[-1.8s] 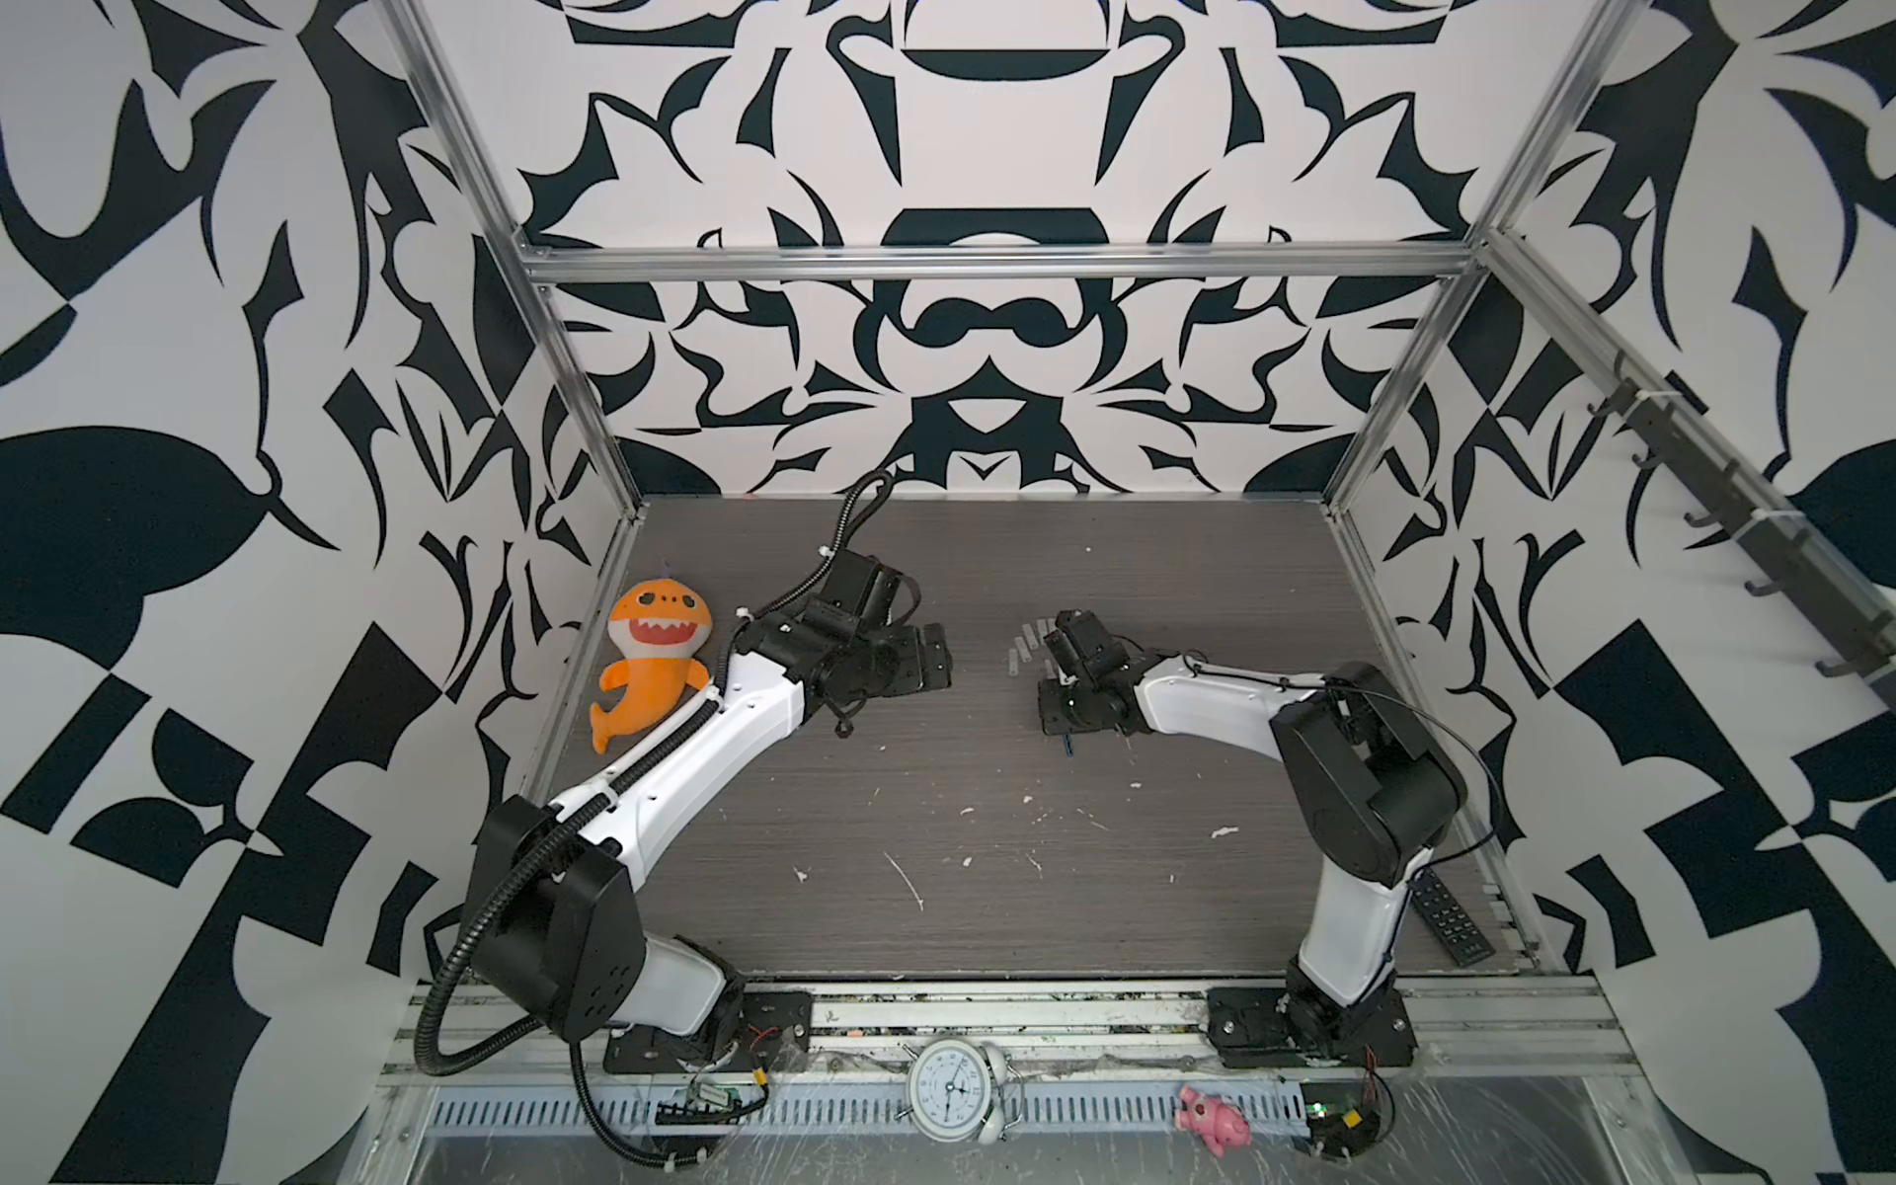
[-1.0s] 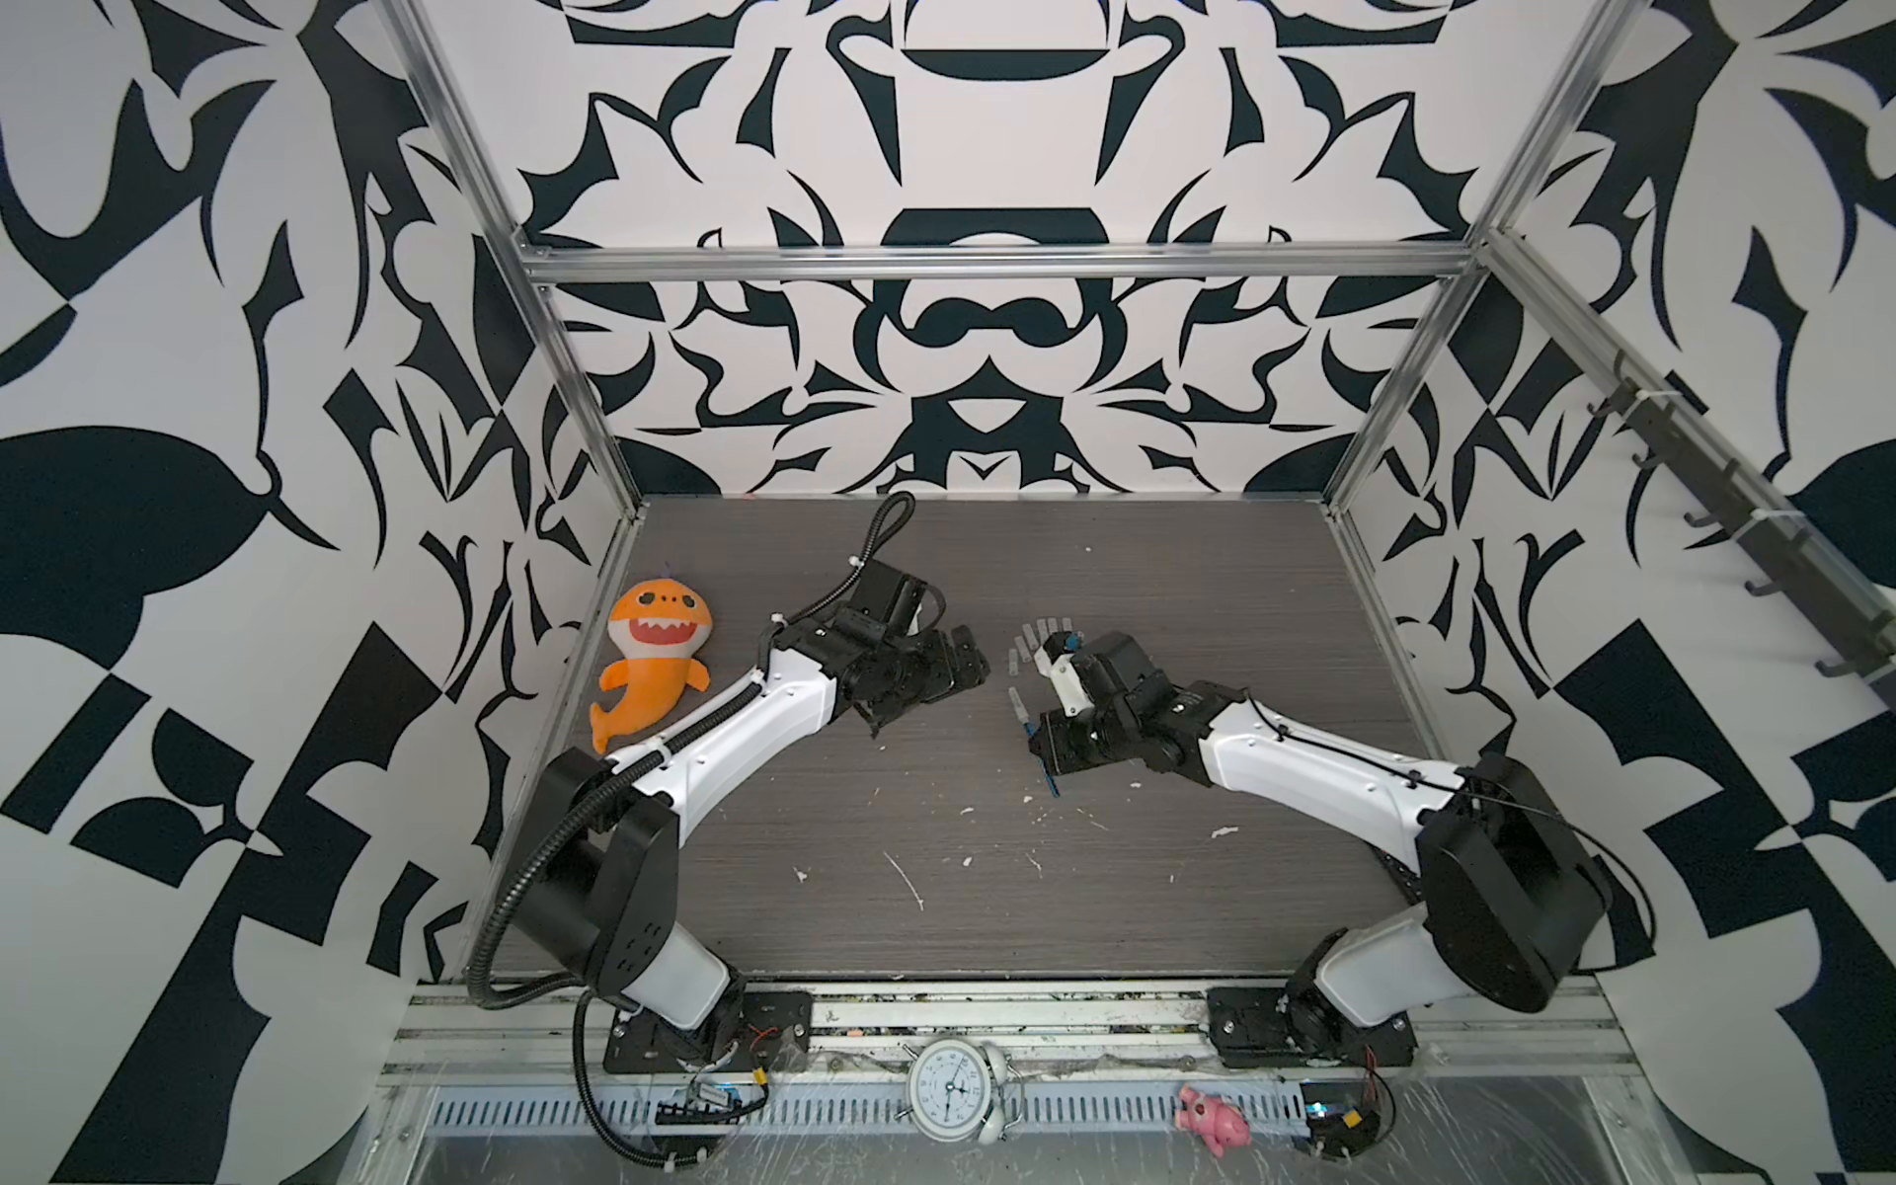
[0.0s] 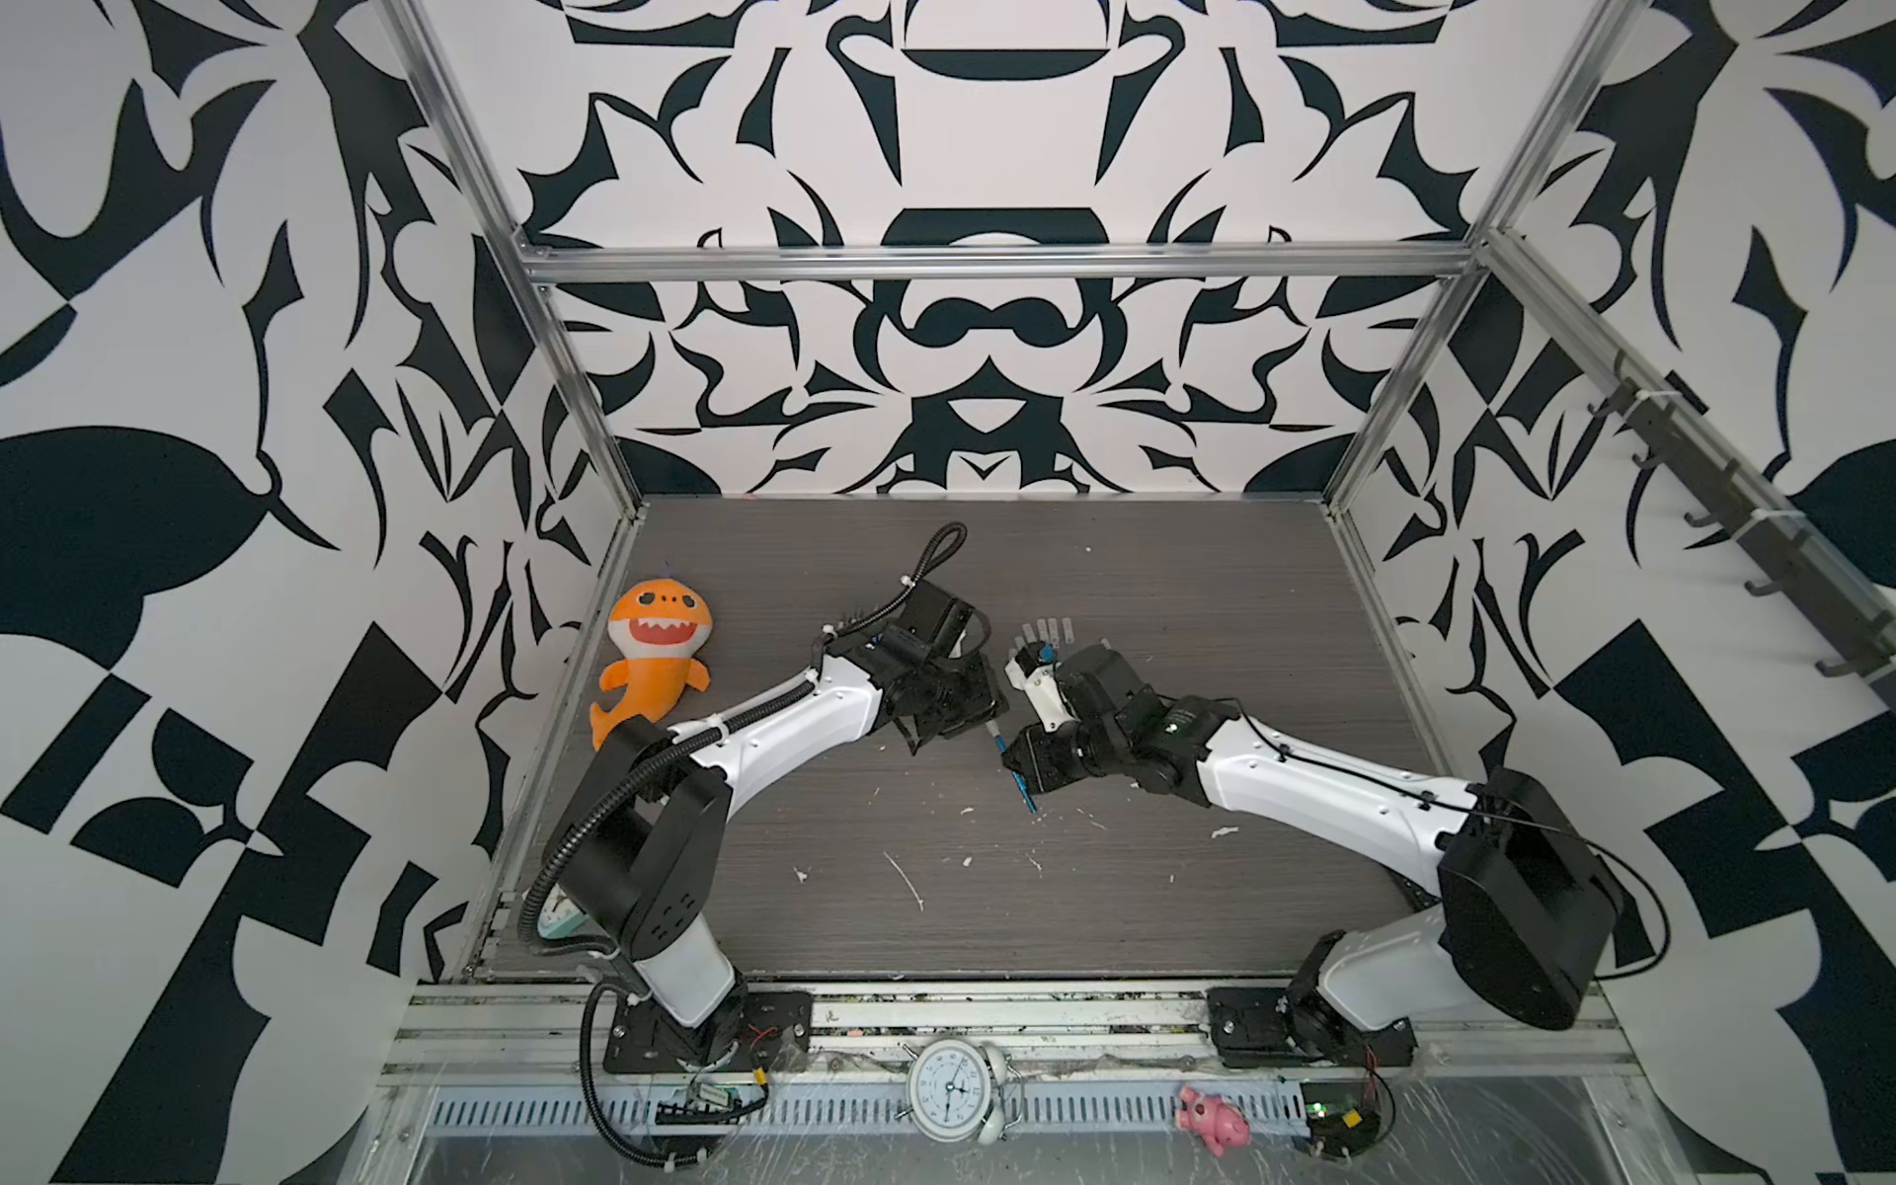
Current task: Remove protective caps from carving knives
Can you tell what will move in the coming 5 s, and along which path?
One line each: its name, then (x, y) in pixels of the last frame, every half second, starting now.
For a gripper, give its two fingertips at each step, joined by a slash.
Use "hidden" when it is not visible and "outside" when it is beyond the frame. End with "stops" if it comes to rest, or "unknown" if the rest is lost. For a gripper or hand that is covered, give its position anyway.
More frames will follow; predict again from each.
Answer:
blue carving knife: (1016, 770) (1016, 770) (1015, 770) (1018, 780) (1010, 769) (960, 695) (915, 672) (904, 667) (892, 662) stops
clear protective cap: (992, 723) (994, 723) (995, 722) (986, 701) (978, 672) hidden hidden hidden hidden hidden hidden
left gripper: (986, 720)/(1001, 708) (986, 720)/(1001, 708) (986, 719)/(1001, 708) (978, 698)/(991, 688) (919, 666)/(929, 653) (801, 662)/(807, 647) (776, 726)/(779, 711) (783, 727)/(784, 712) (789, 728)/(790, 713) (810, 722)/(812, 708) (892, 686)/(901, 677)
right gripper: (1013, 770)/(1007, 755) (1013, 770)/(1007, 755) (1012, 770)/(1006, 755) (1015, 780)/(1010, 766) (1008, 771)/(1003, 756) (957, 703)/(954, 686) (915, 678)/(913, 664) (905, 651)/(906, 630) (894, 623)/(900, 596) (911, 612)/(919, 578) (1037, 665)/(1039, 626)

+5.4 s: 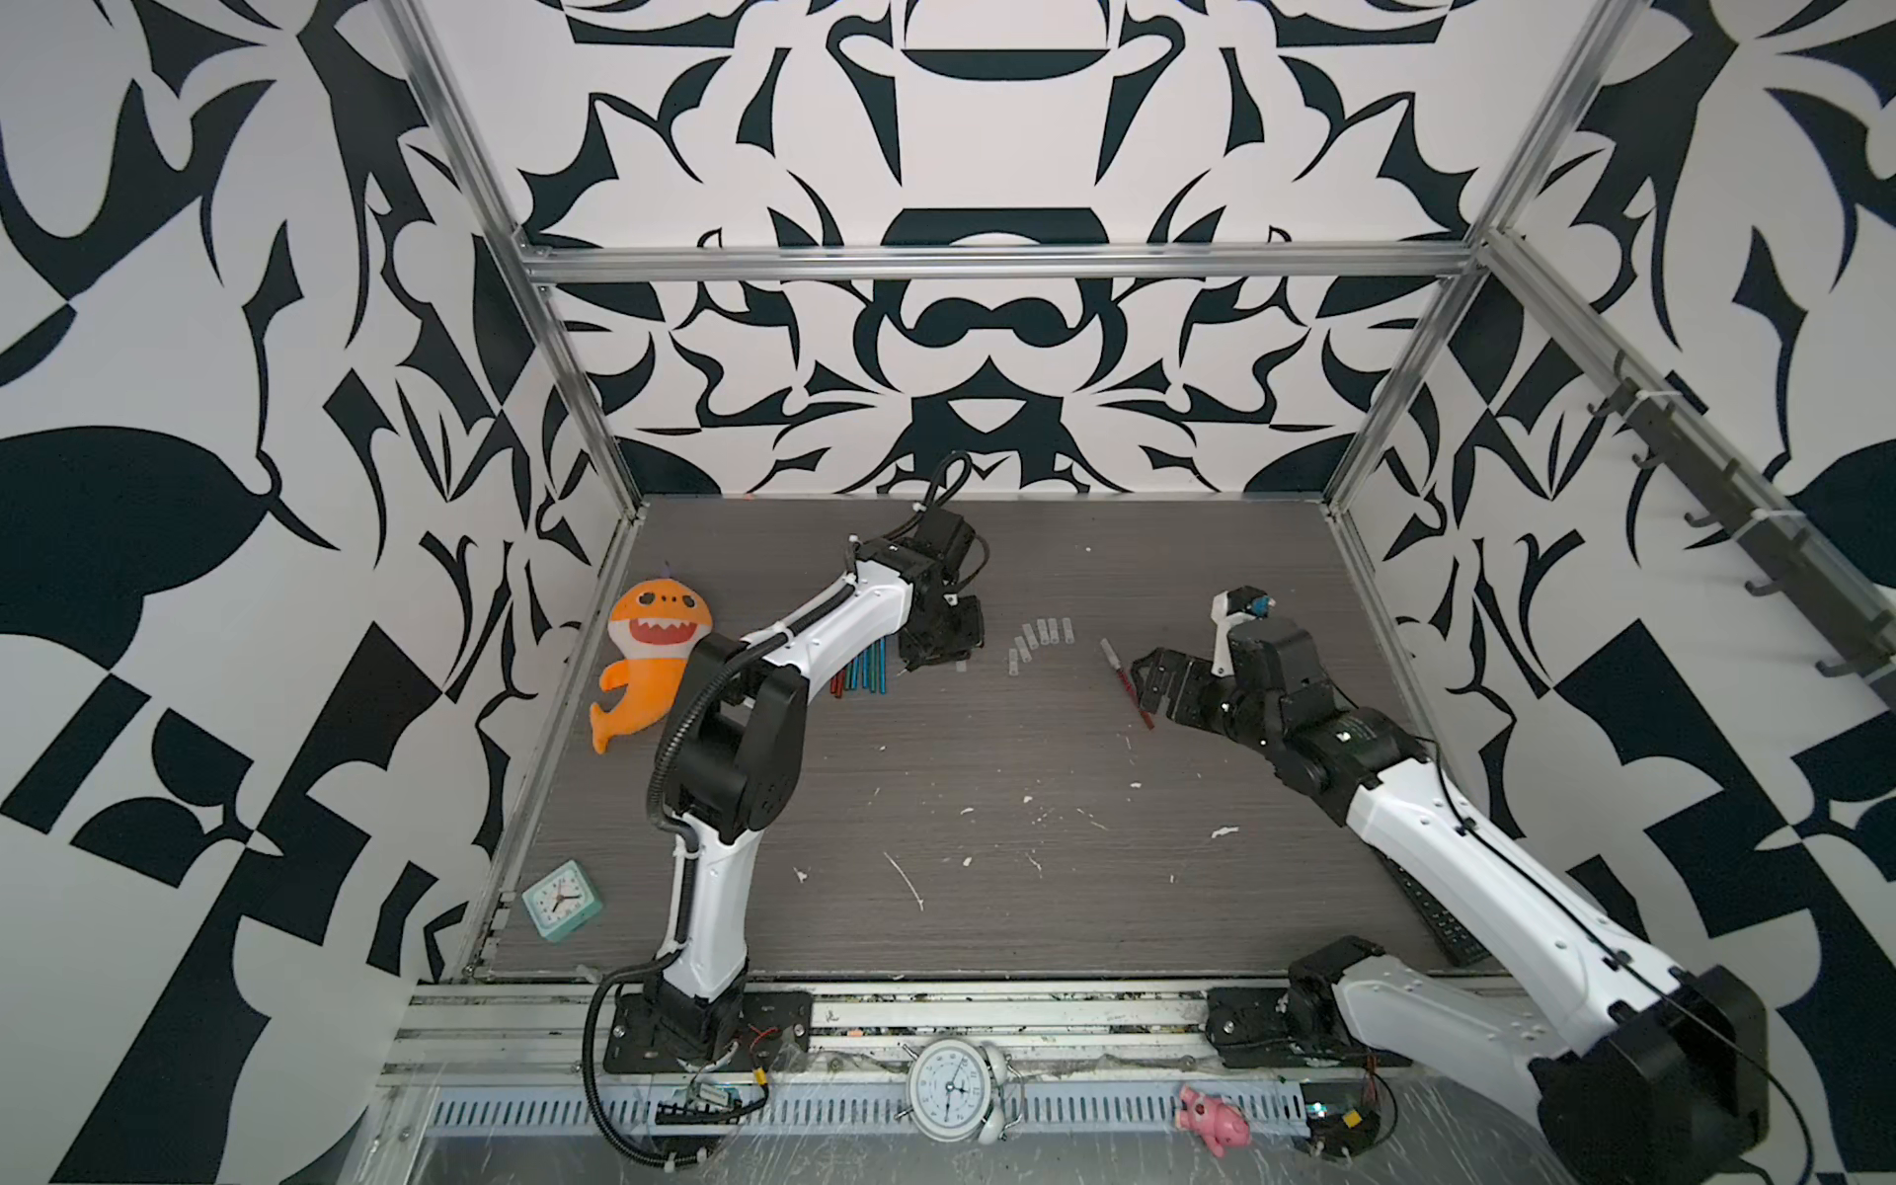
red carving knife: (1129, 687) (1129, 687) (1129, 687) (1129, 687) (1129, 687) (1129, 687) (1129, 687) (1122, 692) (1113, 700) (1081, 733) (1041, 745)
clear protective cap: (960, 664) (976, 662) (992, 661) (1006, 663) stops
clear protective cap: (1108, 652) (1108, 652) (1108, 652) (1108, 652) (1108, 652) (1108, 652) (1108, 652) (1110, 652) hidden (1069, 684) (1021, 695)
left gripper: (957, 658)/(972, 652) (972, 657)/(987, 651) (987, 655)/(1001, 649) (993, 655)/(1018, 646) (1007, 609)/(1015, 575) (986, 597)/(985, 543) (946, 628)/(941, 569) (942, 637)/(936, 575) (944, 637)/(936, 575) (970, 641)/(958, 587) (996, 655)/(987, 613)
right gripper: (1138, 708)/(1135, 664) (1136, 717)/(1135, 674) (1135, 726)/(1135, 684) (1132, 734)/(1130, 695) (1123, 720)/(1122, 678) (1122, 705)/(1123, 664) (1123, 695)/(1126, 670) (1113, 696)/(1114, 677) (1104, 706)/(1104, 688) (1078, 736)/(1074, 719) (1041, 747)/(1034, 732)

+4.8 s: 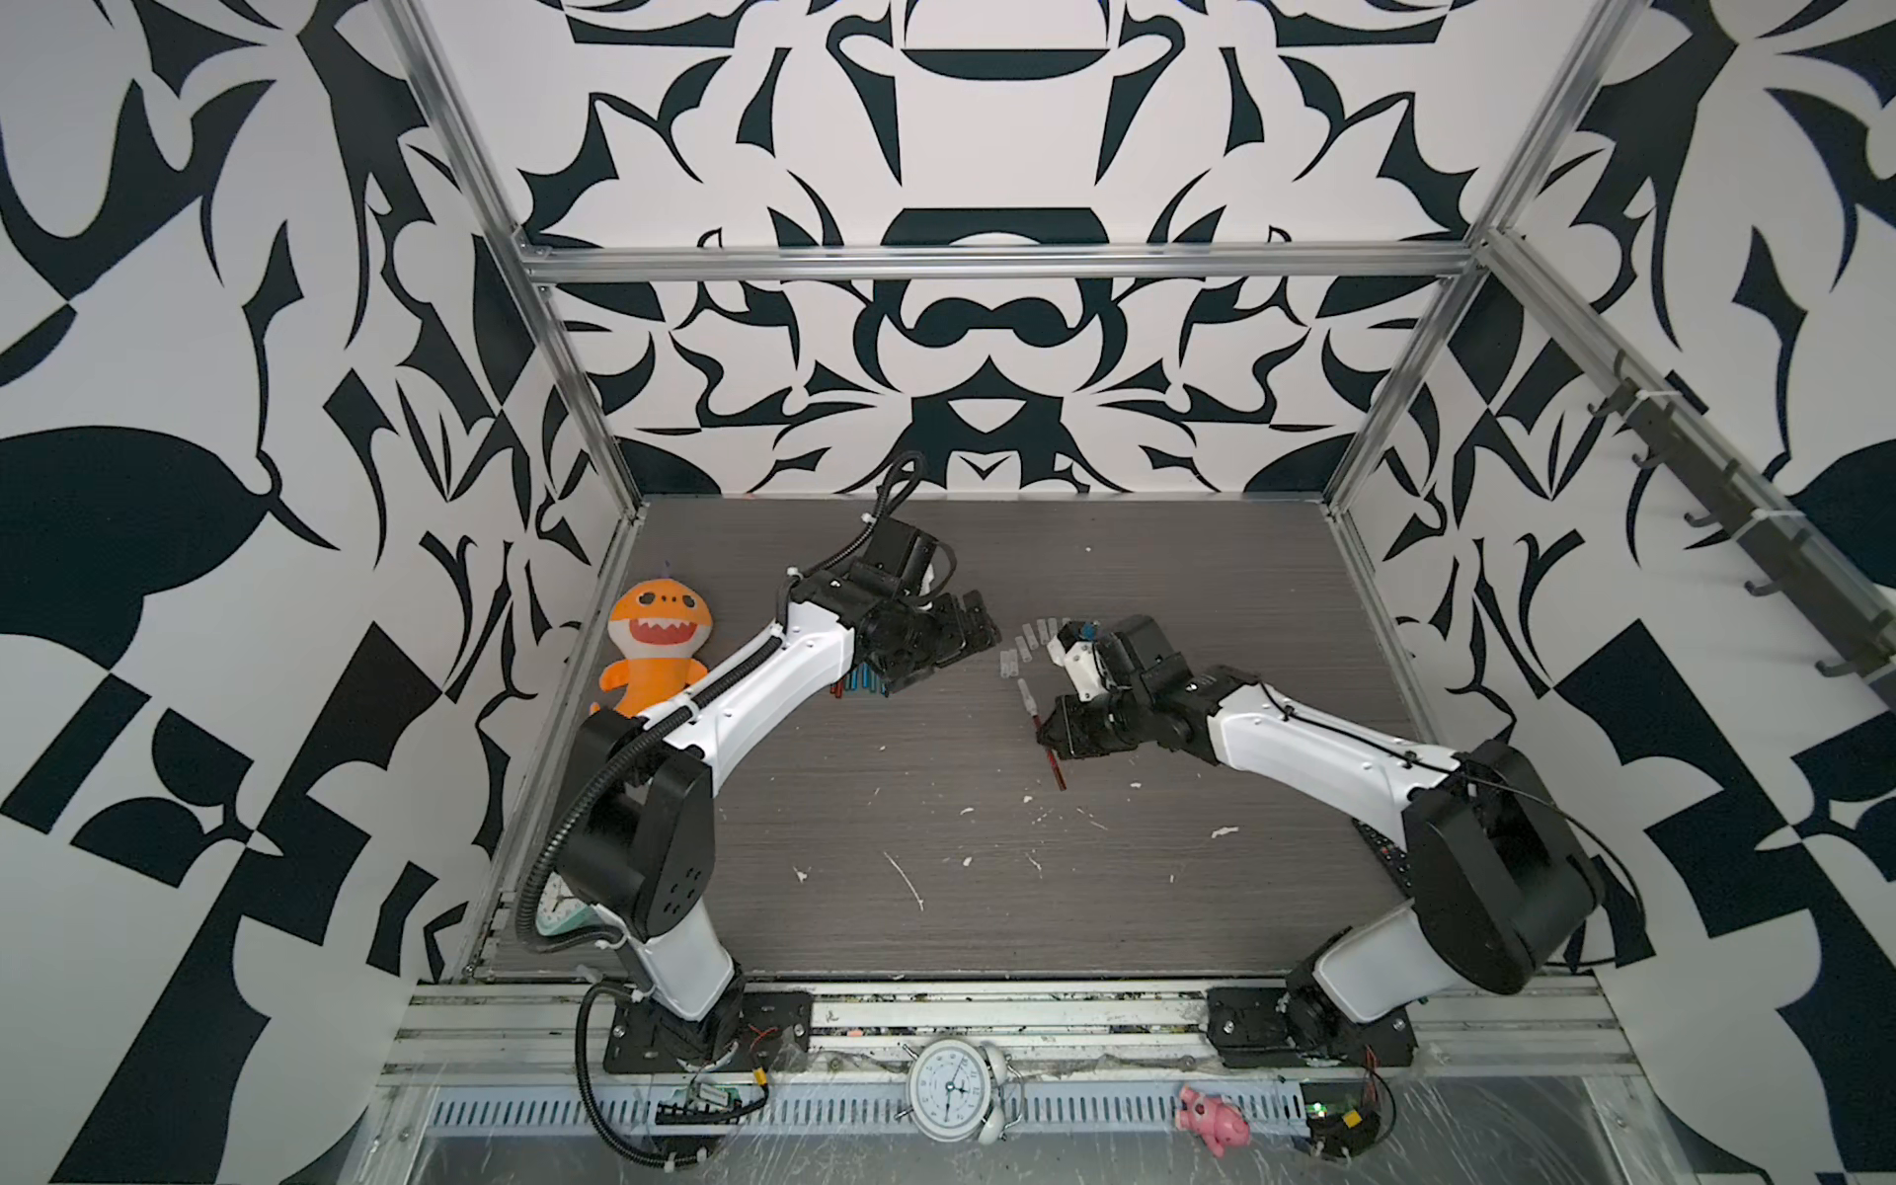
red carving knife: (1046, 744) (1034, 747) (1025, 748) (1024, 741) (1022, 744) (1020, 742) (1008, 732) (996, 722) (972, 706) (924, 674) (899, 660)
left gripper: (995, 643)/(978, 595) (997, 672)/(1002, 638) (999, 697)/(1021, 675) (1001, 699)/(1015, 687) (998, 696)/(1013, 684) (989, 693)/(1004, 681) (944, 680)/(955, 667) (898, 666)/(907, 652) (853, 664)/(859, 649) (813, 721)/(815, 704) (803, 738)/(803, 720)
right gripper: (1046, 747)/(1040, 732) (1033, 747)/(1027, 732) (1022, 745)/(1016, 730) (1022, 738)/(1015, 723) (1019, 741)/(1013, 726) (1017, 739)/(1011, 724) (1005, 731)/(1000, 715) (993, 723)/(989, 706) (970, 709)/(968, 693) (923, 677)/(921, 663) (899, 663)/(899, 648)

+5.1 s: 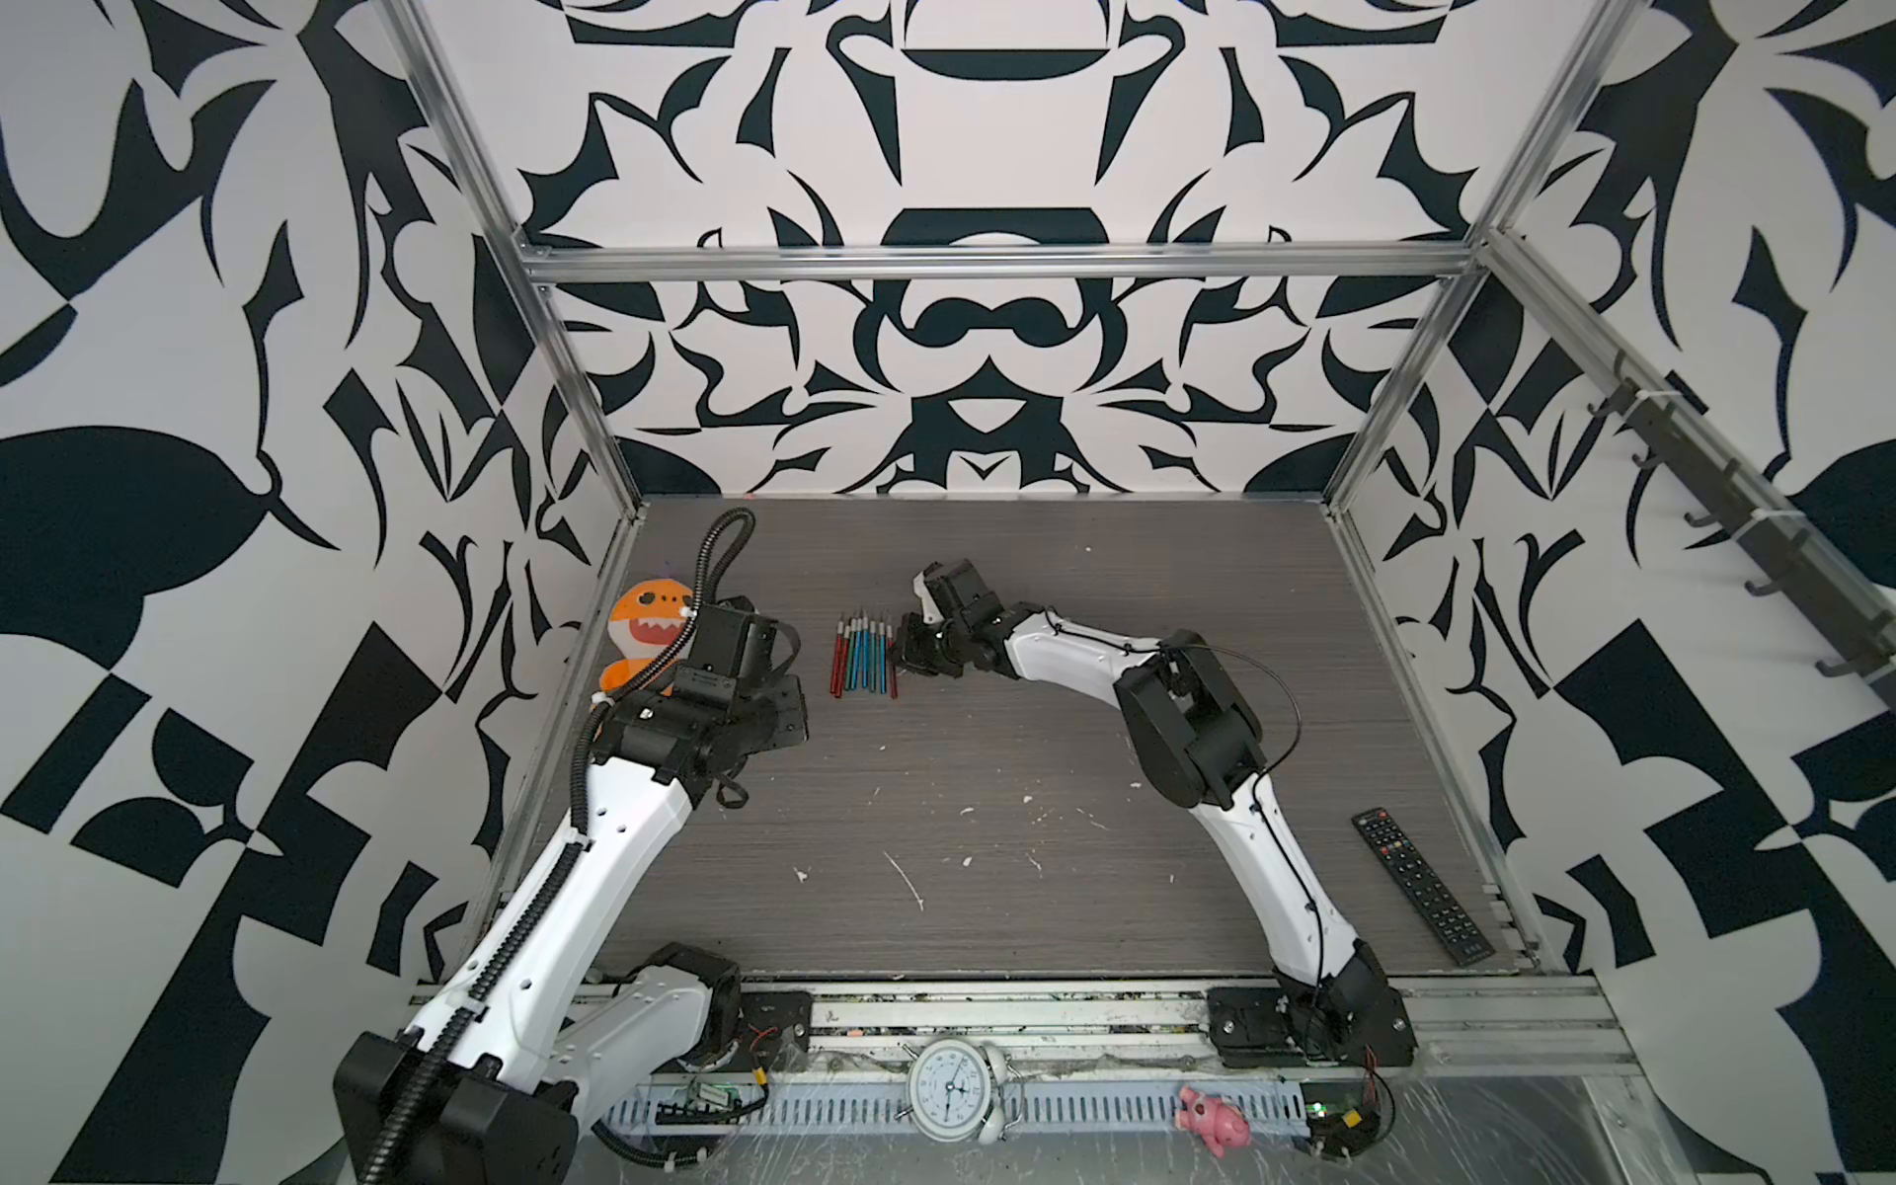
clear protective cap: hidden hidden hidden hidden (943, 672) (979, 659) stops
left gripper: (803, 738)/(803, 720) (811, 738)/(811, 721) (819, 738)/(819, 723) (876, 703)/(883, 693) (940, 666)/(955, 660) (974, 653)/(988, 650) (983, 662)/(998, 659) (982, 664)/(1008, 657) (1006, 625)/(1024, 596) (957, 612)/(955, 557) (835, 693)/(831, 634)
right gripper: (895, 661)/(895, 646) (907, 626)/(902, 604) (920, 591)/(909, 563) (1032, 662)/(1018, 618) (1158, 750)/(1141, 689) (1196, 787)/(1178, 720) (1197, 799)/(1182, 731) (1195, 800)/(1180, 734) (1191, 798)/(1178, 733) (1202, 767)/(1201, 710) (1207, 736)/(1207, 690)

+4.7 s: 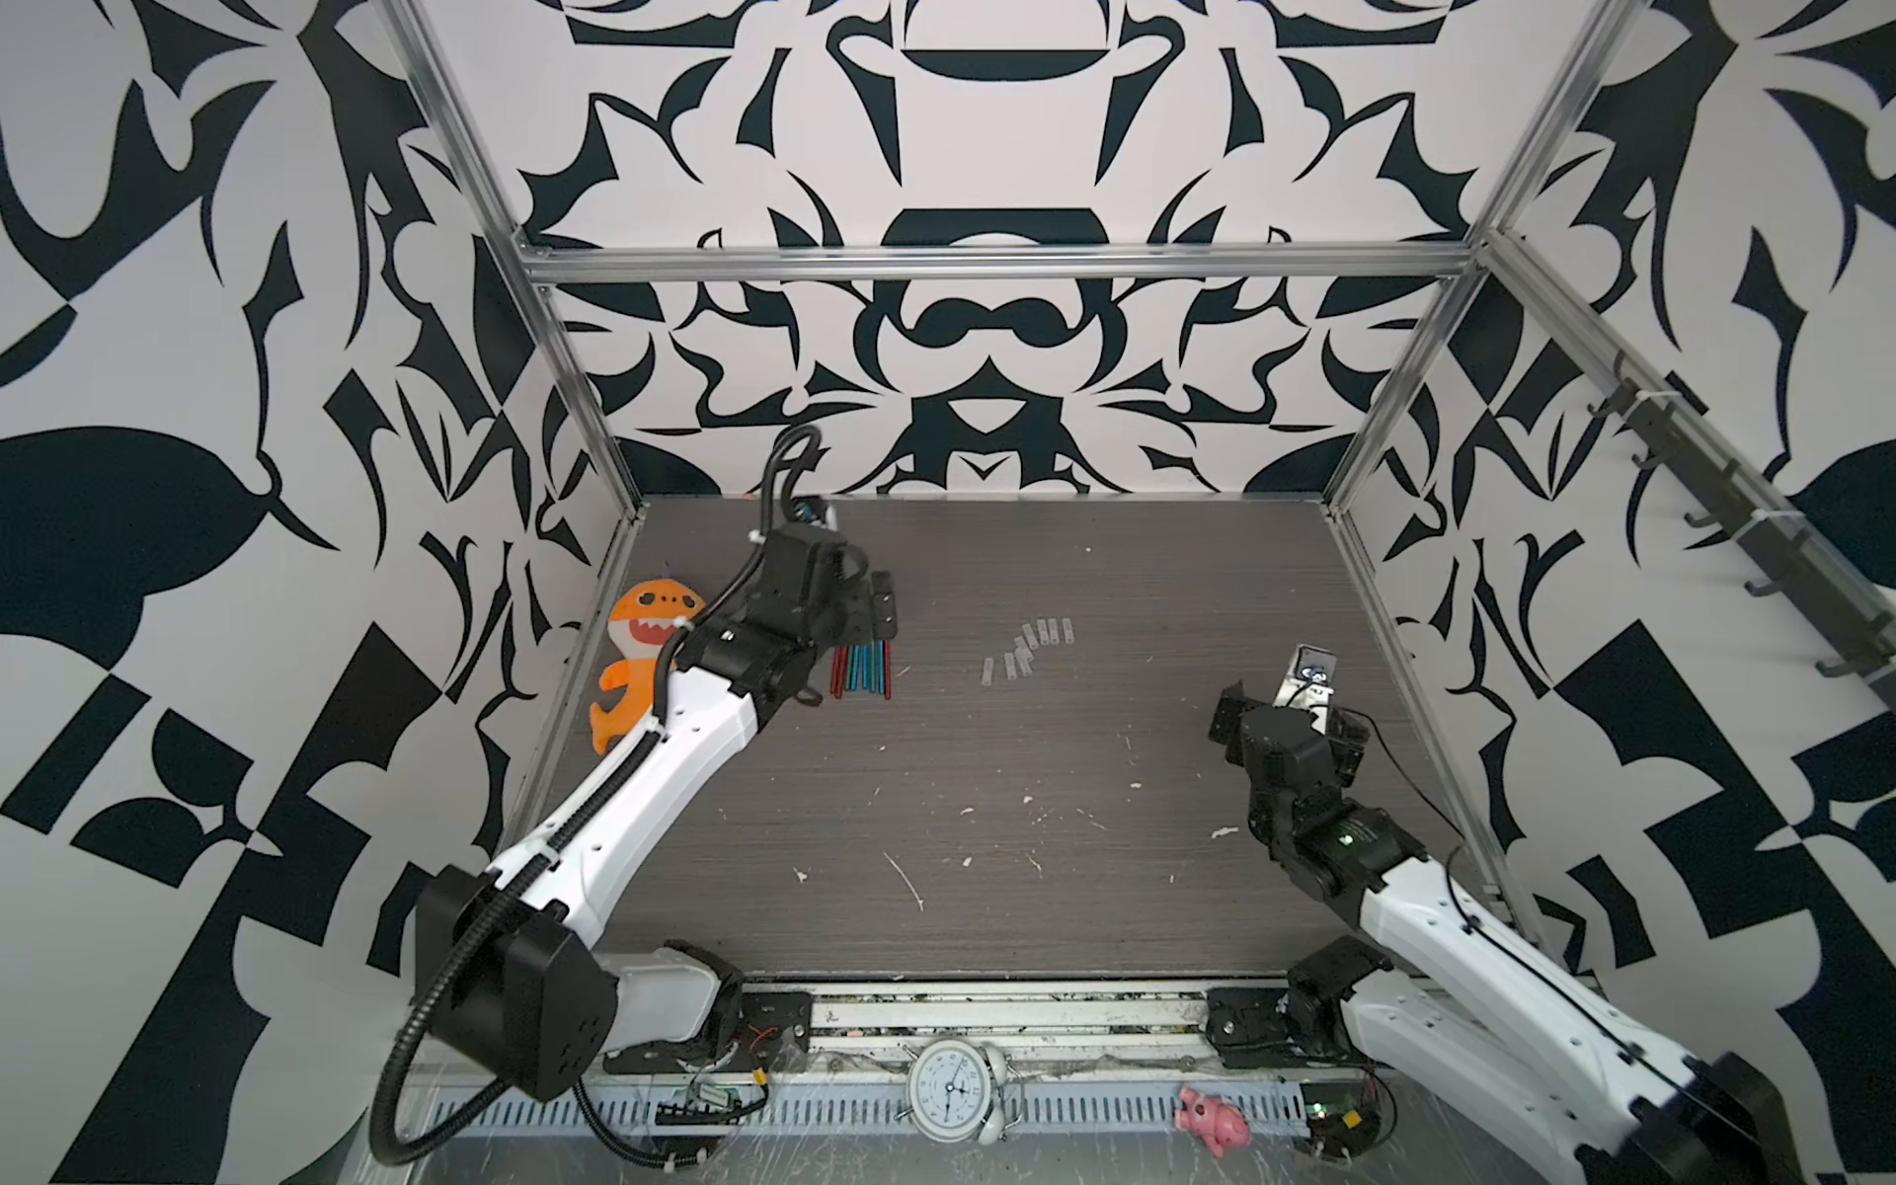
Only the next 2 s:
left gripper: (892, 634)/(886, 575) (811, 713)/(807, 656) (793, 723)/(787, 670) stops

